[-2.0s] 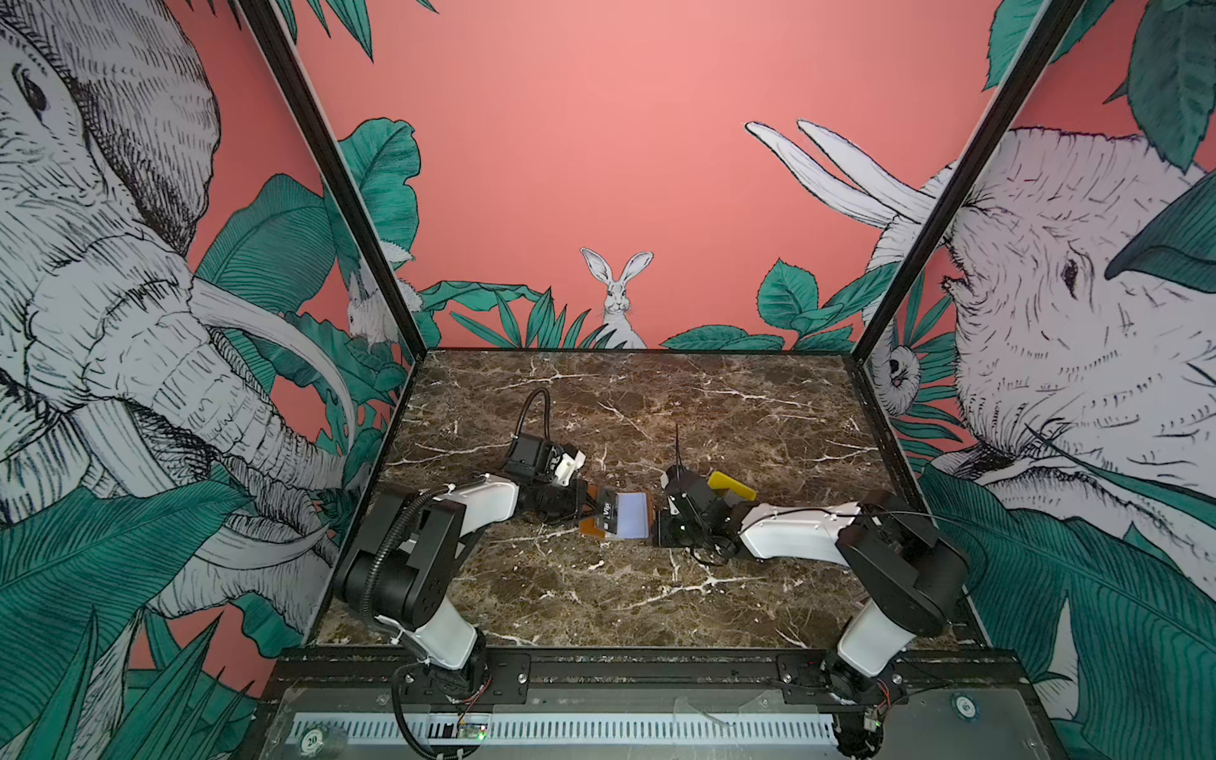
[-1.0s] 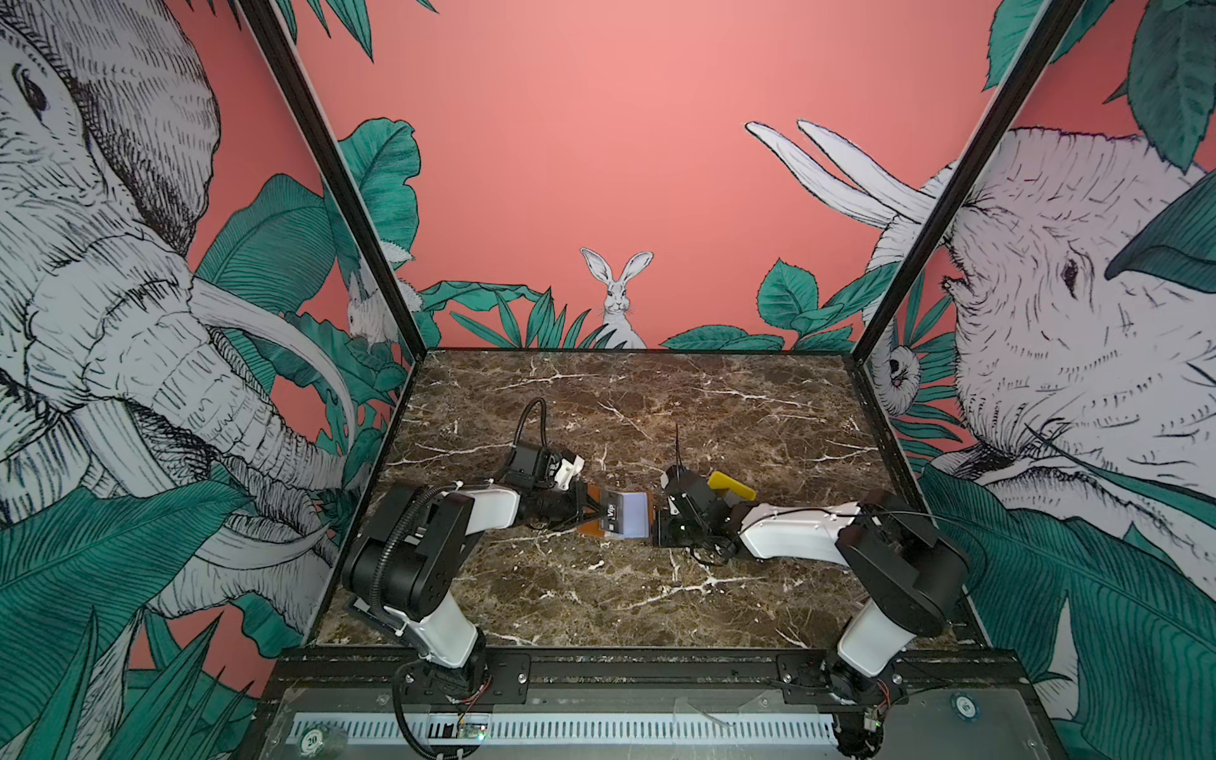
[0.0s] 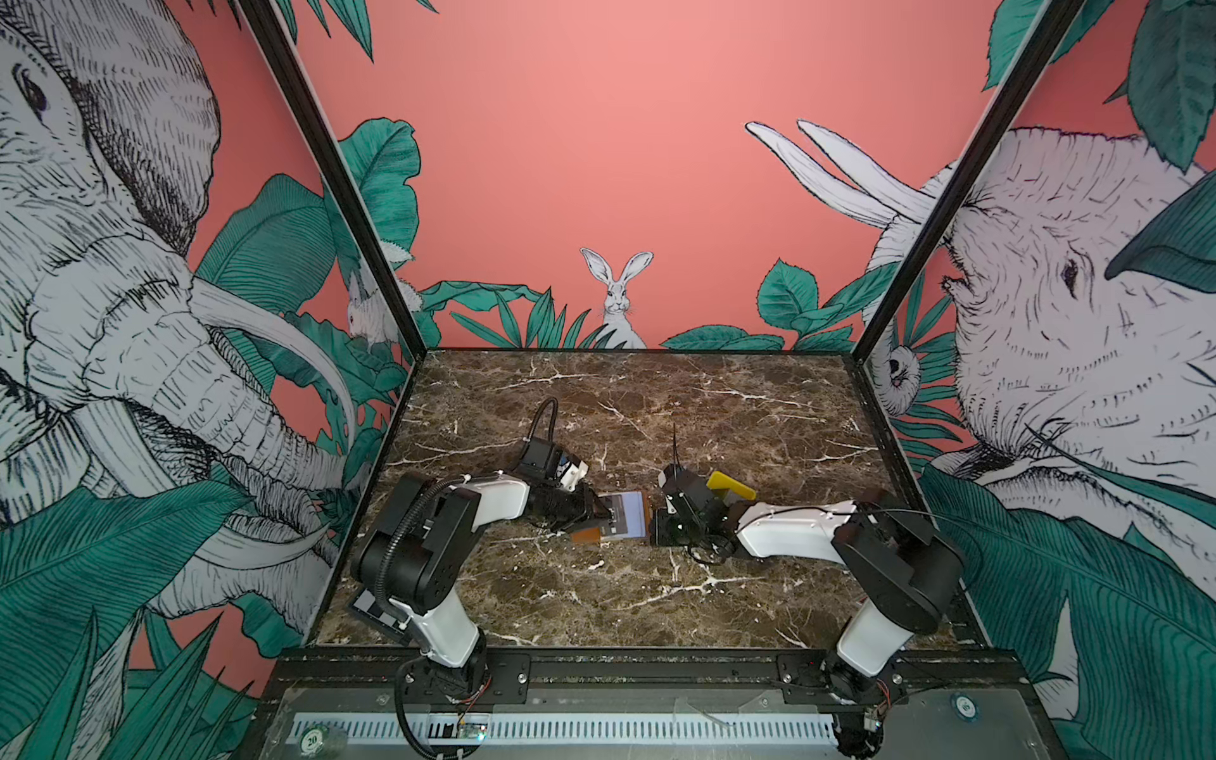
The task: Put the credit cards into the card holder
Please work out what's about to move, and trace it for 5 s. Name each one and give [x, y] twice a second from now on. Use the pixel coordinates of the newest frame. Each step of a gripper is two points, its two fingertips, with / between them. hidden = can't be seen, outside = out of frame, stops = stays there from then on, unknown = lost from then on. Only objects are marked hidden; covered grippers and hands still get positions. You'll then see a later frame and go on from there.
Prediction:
robot's right gripper: [650, 529]/[651, 529] [648, 528]/[649, 528] [647, 529]/[648, 529] [647, 528]/[648, 528] [647, 528]/[648, 528] [647, 528]/[648, 528] [650, 531]/[653, 531] [651, 530]/[654, 530] [636, 520]/[641, 520] [631, 519]/[638, 519] [624, 519]/[629, 520]

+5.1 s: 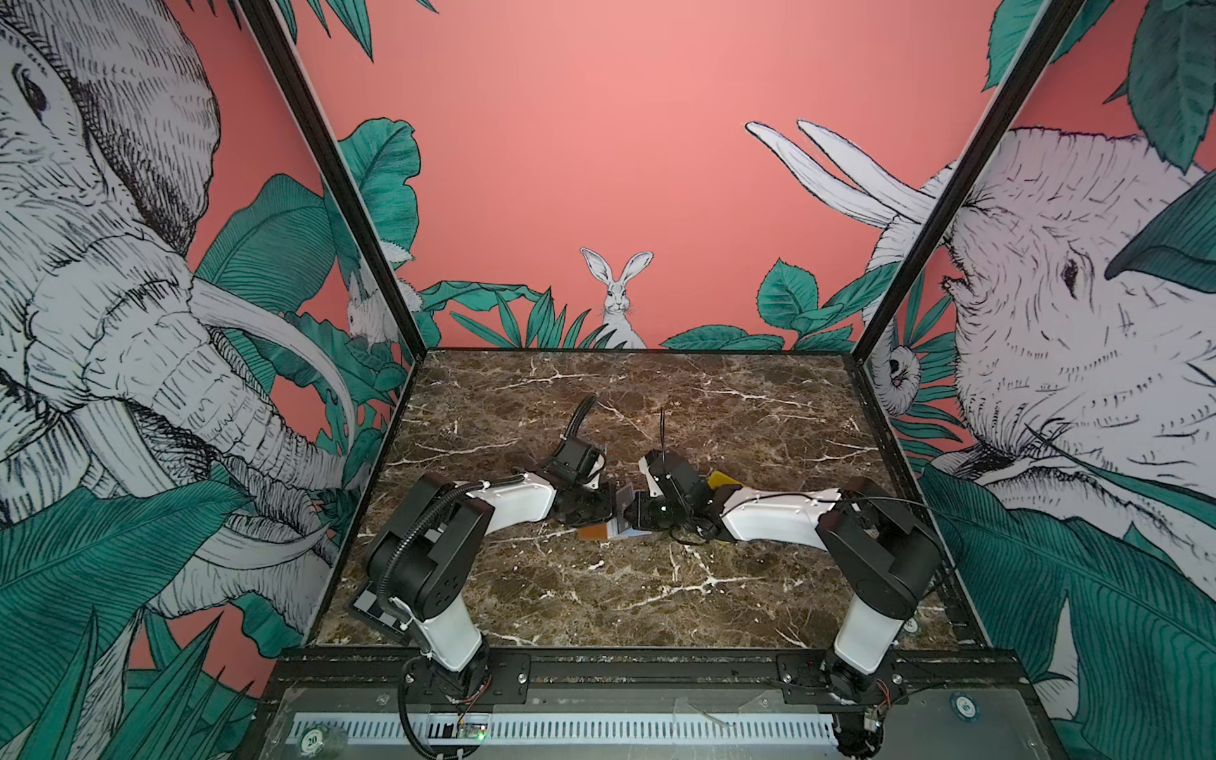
robot's left gripper: [616, 515]/[616, 515] [610, 493]/[613, 492] [606, 476]/[610, 475] [591, 461]/[596, 459] [597, 460]/[604, 459] [640, 471]/[647, 470] [655, 469]/[661, 469] [657, 468]/[663, 467] [661, 477]/[668, 476] [683, 477]/[689, 477] [695, 488]/[697, 488]
robot's right gripper: [623, 516]/[627, 516] [628, 507]/[636, 507] [625, 509]/[635, 508] [595, 512]/[608, 510] [621, 498]/[635, 494] [700, 492]/[717, 492] [760, 511]/[776, 515] [748, 507]/[762, 511] [730, 479]/[744, 482] [716, 490]/[739, 494] [705, 499]/[730, 502]

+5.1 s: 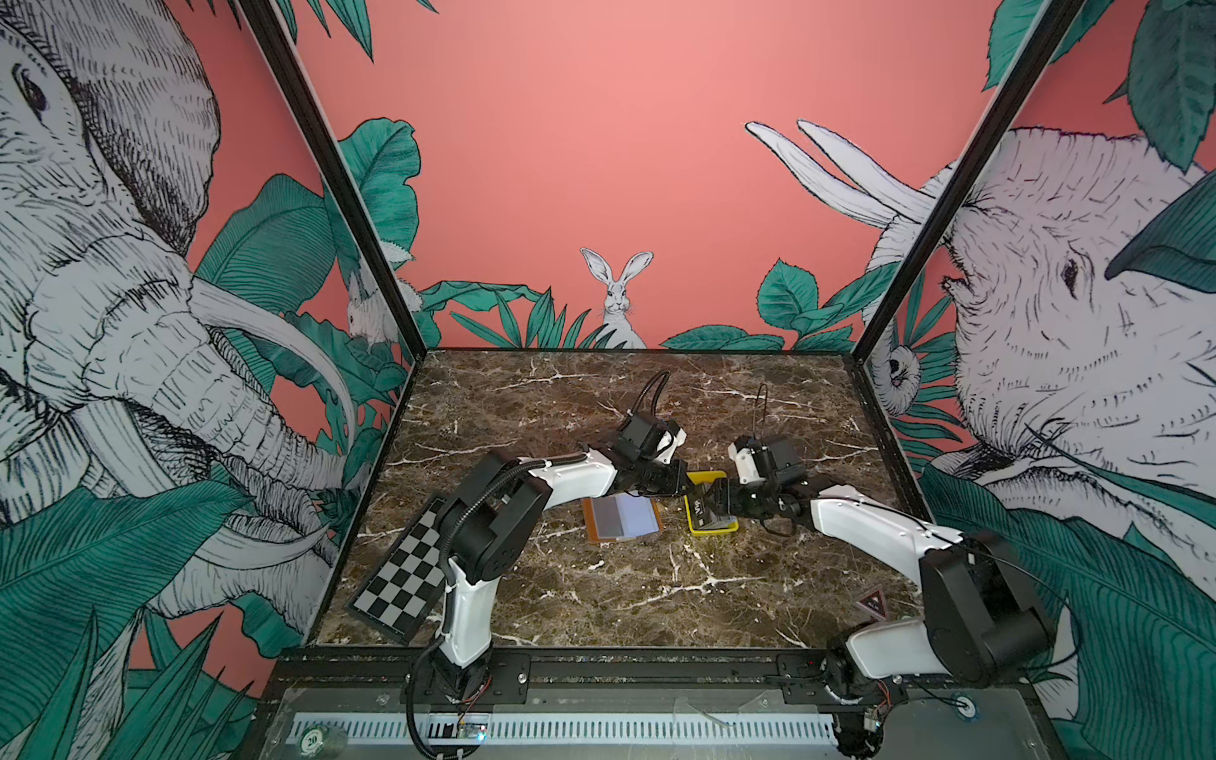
black credit card: [703, 505] [703, 505] [704, 504] [705, 503] [707, 503] [709, 503] [709, 497] [707, 474] [689, 447] [680, 431] [682, 439]
robot's left gripper: [694, 490]/[696, 490] [694, 497]/[695, 497] [695, 497]/[696, 497] [697, 499]/[700, 499] [701, 501]/[704, 501] [701, 501]/[704, 501] [701, 500]/[705, 499] [673, 463]/[678, 462] [662, 456]/[668, 453] [668, 446]/[671, 442] [664, 446]/[667, 442]
robot's right gripper: [703, 500]/[729, 503] [699, 506]/[725, 508] [702, 506]/[727, 508] [707, 502]/[732, 505] [712, 500]/[735, 503] [713, 500]/[721, 502] [712, 502]/[713, 502] [715, 468]/[716, 468] [697, 442]/[698, 443] stops

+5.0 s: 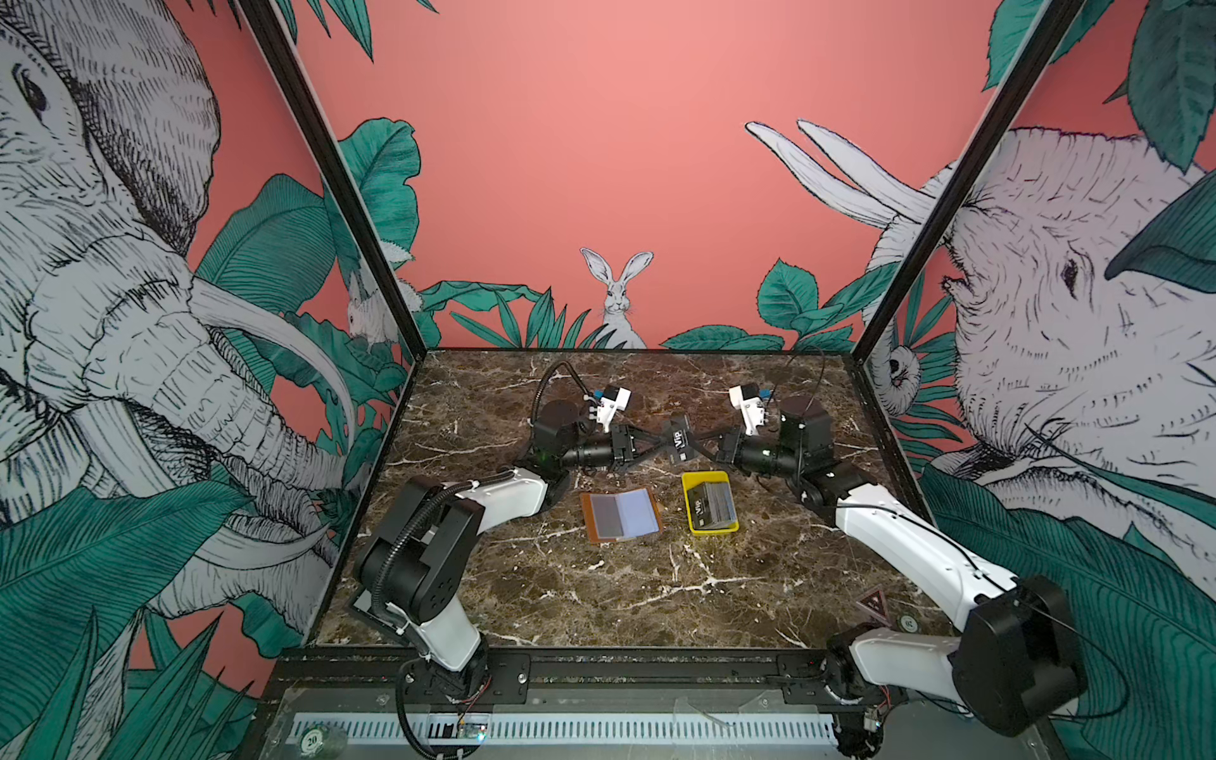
black credit card: [682, 439] [675, 435] [675, 441] [648, 467] [623, 509] [614, 511] stops
robot's left gripper: [664, 446]/[667, 442] [664, 444]/[667, 441] [664, 444]/[664, 444] [639, 472]/[639, 472] [616, 510]/[617, 509] [609, 509]/[610, 508] stops
robot's right gripper: [688, 442]/[689, 443] [684, 438]/[684, 439] [683, 447]/[686, 449] [666, 475]/[675, 476] [651, 509]/[658, 508] [655, 523]/[658, 523] stops

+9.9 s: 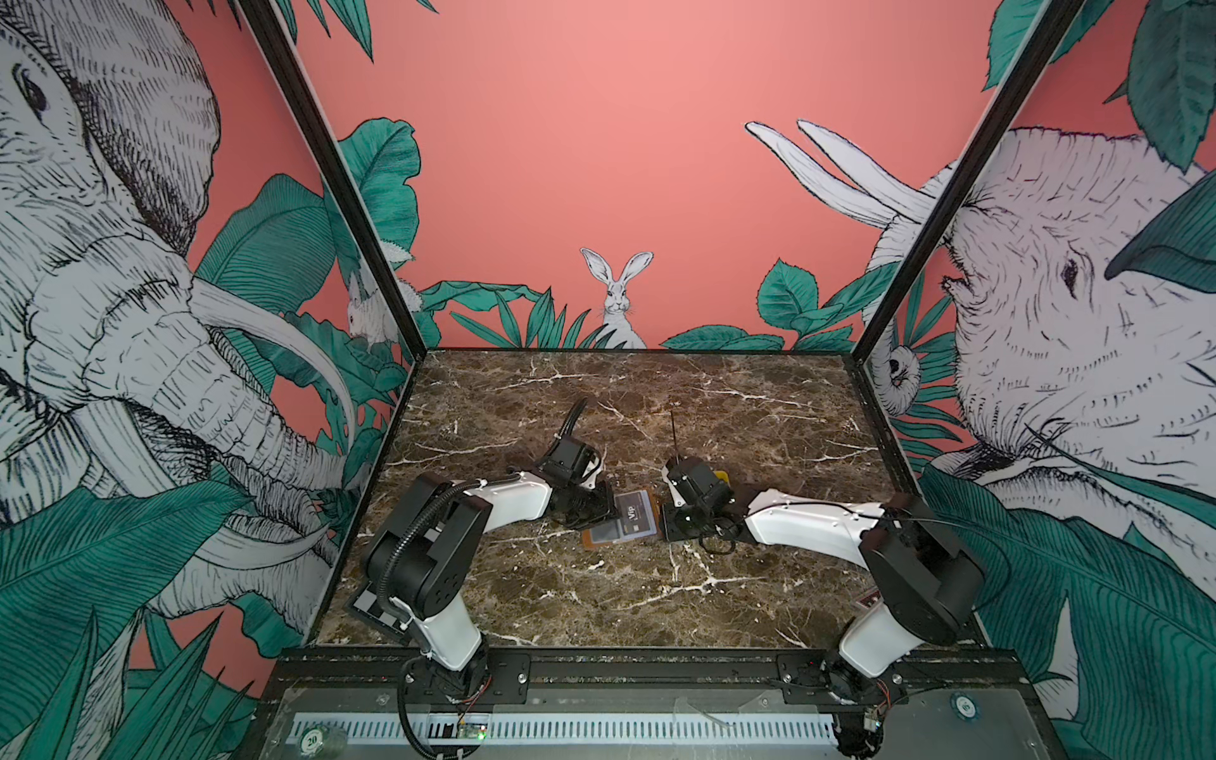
robot's left gripper: [617, 517]/[619, 516] [617, 516]/[620, 515] [619, 517]/[621, 516] [619, 517]/[620, 517] [617, 512]/[623, 510] [598, 489]/[616, 480] [581, 481]/[607, 467] [580, 473]/[605, 464] [581, 472]/[604, 458] [601, 479]/[631, 469] [613, 494]/[646, 490]
robot's right gripper: [660, 525]/[663, 524] [651, 516]/[655, 517] [647, 516]/[654, 517] [641, 517]/[647, 518] [638, 518]/[644, 519] [630, 515]/[637, 516] [605, 518]/[621, 515] [605, 535]/[621, 532] [629, 519]/[645, 514] [667, 509]/[686, 506] [696, 506]/[717, 504]

